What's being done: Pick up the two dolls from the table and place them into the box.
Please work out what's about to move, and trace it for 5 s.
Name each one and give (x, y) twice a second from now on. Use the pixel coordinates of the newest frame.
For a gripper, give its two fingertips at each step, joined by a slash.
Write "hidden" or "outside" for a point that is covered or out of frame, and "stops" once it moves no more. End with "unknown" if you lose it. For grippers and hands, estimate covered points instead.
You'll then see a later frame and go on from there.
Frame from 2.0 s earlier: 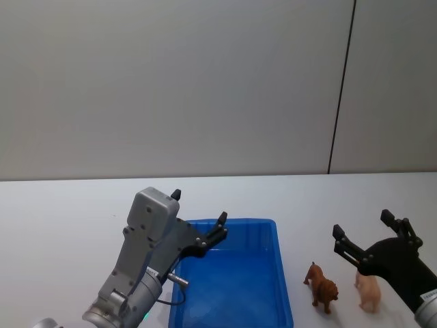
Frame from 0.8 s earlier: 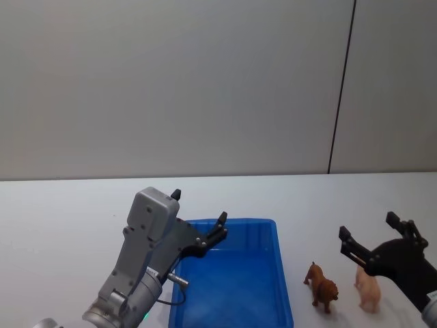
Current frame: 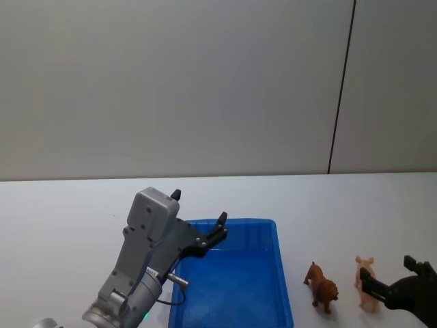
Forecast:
pink toy pig: (367, 285) (367, 285) (369, 282) (370, 279) (371, 276) (358, 248) (324, 229) (274, 250) (220, 294) (198, 312) (198, 312)
right gripper: (363, 270)/(407, 258) (359, 282)/(402, 272) (360, 284)/(398, 278) (361, 286)/(393, 283) (363, 288)/(389, 289) (348, 261)/(375, 262) (317, 244)/(343, 243) (280, 244)/(309, 235) (248, 251)/(280, 233) (252, 259)/(288, 237) (281, 267)/(319, 246)

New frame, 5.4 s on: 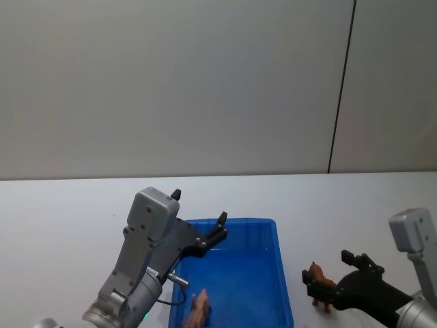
brown toy lion: (322, 287) (322, 286) (323, 285) (323, 274) (312, 247) (280, 233) (246, 269) (234, 292) stops
left gripper: (178, 191)/(225, 213) (178, 191)/(225, 213) (178, 191)/(225, 213) (178, 191)/(225, 213) (178, 191)/(225, 213) (178, 191)/(225, 213) (178, 191)/(225, 213) (178, 191)/(224, 214) (178, 192)/(224, 214) (165, 201)/(212, 224) (136, 224)/(181, 245)
right gripper: (305, 273)/(344, 254) (312, 282)/(344, 266) (320, 292)/(343, 278) (323, 285)/(341, 273) (314, 259)/(331, 248) (281, 241)/(300, 228) (256, 247)/(283, 228) (266, 257)/(300, 235) (294, 264)/(330, 243) (306, 268)/(343, 247) (309, 269)/(347, 248)

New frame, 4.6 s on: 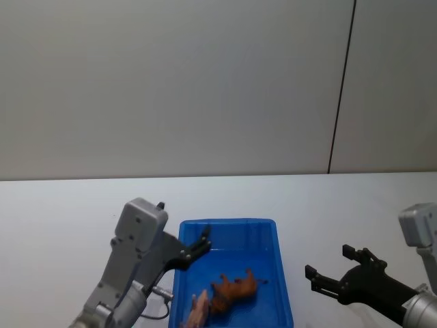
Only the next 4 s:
round blue toy: hidden hidden (124, 303) (124, 303) (125, 303) (127, 297) (128, 286) hidden hidden
left gripper: (162, 203)/(208, 227) (129, 229)/(175, 250) (103, 255)/(147, 274) (101, 276)/(144, 293) (109, 286)/(143, 300) (119, 284)/(143, 293) (138, 264)/(162, 276) (180, 237)/(209, 257) (214, 215)/(246, 243)

